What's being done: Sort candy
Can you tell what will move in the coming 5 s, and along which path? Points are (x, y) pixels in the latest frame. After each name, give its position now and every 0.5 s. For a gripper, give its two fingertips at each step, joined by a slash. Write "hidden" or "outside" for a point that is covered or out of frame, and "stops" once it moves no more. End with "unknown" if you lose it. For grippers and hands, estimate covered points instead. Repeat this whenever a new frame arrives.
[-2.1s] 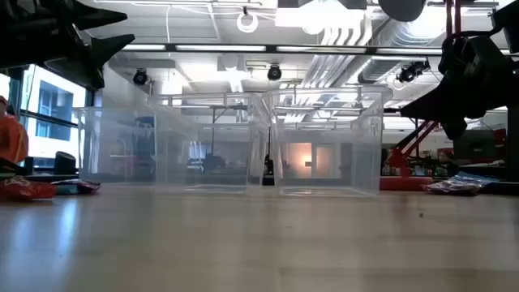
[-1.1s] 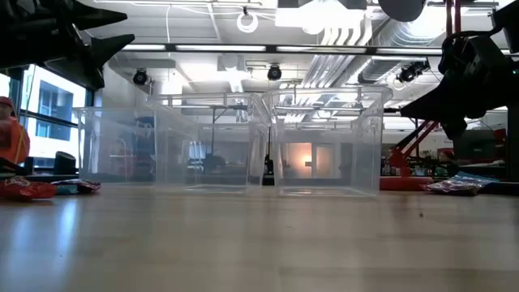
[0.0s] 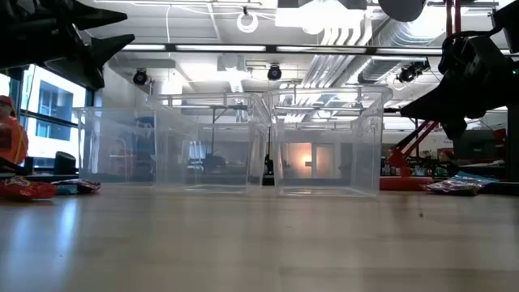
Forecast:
robot's left gripper: (135, 36)/(128, 18) (131, 37)/(126, 18) outside outside outside outside outside outside (166, 16)/(165, 1) (167, 3)/outside outside
robot's right gripper: (399, 114)/(399, 114) (399, 114)/(399, 114) (398, 112)/(398, 112) outside outside outside outside outside outside outside (399, 32)/(400, 33)

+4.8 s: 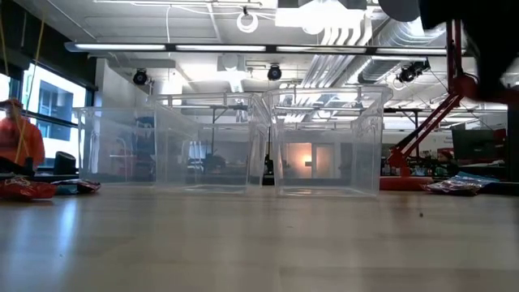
small red candy packet: (495, 92) (341, 10) (316, 97) (314, 152) (312, 185) stops
red candy packet: hidden hidden hidden hidden hidden hidden hidden (336, 16) (335, 72) (334, 165) (333, 184)
robot's left gripper: outside outside outside outside outside outside outside outside outside (84, 94)/(67, 82) (35, 177)/(2, 175)
robot's right gripper: (479, 95)/(479, 95) (323, 0)/(324, 2) (314, 68)/(327, 74) (407, 53)/(410, 70) outside outside outside (373, 22)/(375, 24) (296, 62)/(308, 70) (287, 63)/(302, 74) (287, 63)/(302, 74)

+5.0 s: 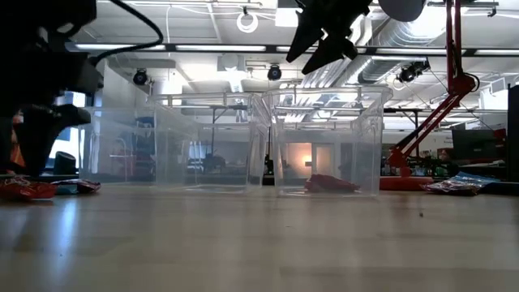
red candy packet: (26, 189) (20, 189) (144, 123) (177, 173) (190, 192) stops
clear plastic bin: (209, 143) (209, 143) (209, 143) (209, 143) (207, 143) (190, 123) (178, 110) (201, 128) (222, 144) (224, 145) (227, 146)
robot's left gripper: (35, 177)/(2, 175) (35, 202)/(11, 206) (172, 39)/(166, 33) (252, 40)/(250, 35) (228, 112)/(207, 100) (204, 184)/(173, 187) (214, 131)/(187, 129) (223, 41)/(205, 37) (217, 52)/(202, 40) (203, 140)/(185, 135) (201, 217)/(187, 220)
robot's right gripper: (287, 63)/(302, 74) (287, 62)/(302, 74) (311, 14)/(324, 32) (323, 8)/(334, 26) (325, 12)/(336, 28) (325, 13)/(337, 30) (325, 13)/(337, 30) (326, 15)/(338, 30) (326, 15)/(338, 31) (327, 30)/(341, 45) (327, 30)/(340, 45)

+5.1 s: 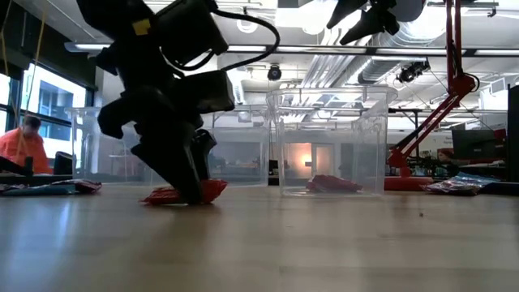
red candy packet: (187, 193) (256, 61) (317, 65) (354, 183) stops
red candy packet: hidden hidden hidden hidden hidden hidden hidden hidden (83, 196) (95, 194) (107, 191)
robot's left gripper: (202, 213)/(192, 214) (277, 18)/(277, 14) (317, 51)/(321, 46) (254, 41)/(256, 22) outside outside outside outside (110, 183)/(133, 170) (109, 166)/(112, 157) (108, 197)/(116, 192)
robot's right gripper: (326, 30)/(340, 45) (327, 30)/(340, 45) (326, 27)/(338, 41) (336, 9)/(349, 23) (334, 12)/(347, 25) (334, 12)/(348, 26) (334, 12)/(348, 26) (334, 12)/(348, 26) (336, 15)/(349, 28) stops

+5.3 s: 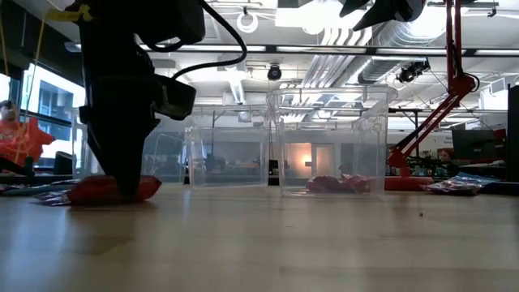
red candy packet: (114, 190) (157, 155) (236, 58) (286, 50) (307, 117) (327, 183) stops
flat purple candy packet: (79, 197) (79, 197) (79, 197) (79, 197) (79, 197) (79, 197) (79, 197) (79, 197) (88, 183) (130, 133) (165, 155)
robot's left gripper: (125, 196)/(132, 196) (148, 188)/(149, 188) (253, 13)/(253, 13) (315, 50)/(316, 48) (312, 54)/(321, 41) outside (142, 68)/(147, 43) (49, 178)/(58, 178) (62, 210)/(73, 215) (155, 91)/(156, 89) (217, 90)/(222, 90)

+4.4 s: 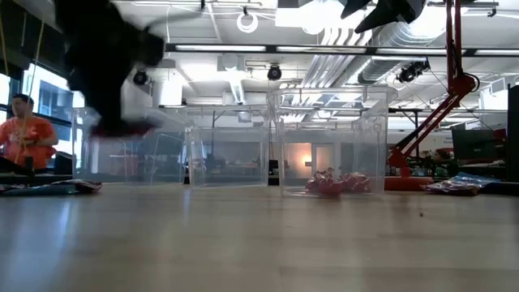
flat purple candy packet: (123, 129) (158, 150) (193, 172) (214, 185) stops
dark purple candy packet: (78, 186) (78, 186) (78, 186) (78, 186) (78, 186) (99, 160) (152, 94) (217, 84) (219, 163) (219, 178) (219, 178)
robot's left gripper: (117, 134)/(118, 133) (219, 70)/(222, 70) (198, 88)/(205, 82) (92, 119)/(110, 116) (72, 177)/(97, 175) (81, 188)/(93, 188) (156, 98)/(156, 97) (219, 74)/(222, 71) (184, 62)/(193, 40) outside outside
robot's right gripper: (340, 21)/(355, 34) (340, 21)/(355, 34) (348, 31)/(364, 42) (348, 31)/(364, 42) (348, 31)/(364, 42) (347, 34)/(362, 44) (343, 32)/(358, 42) stops

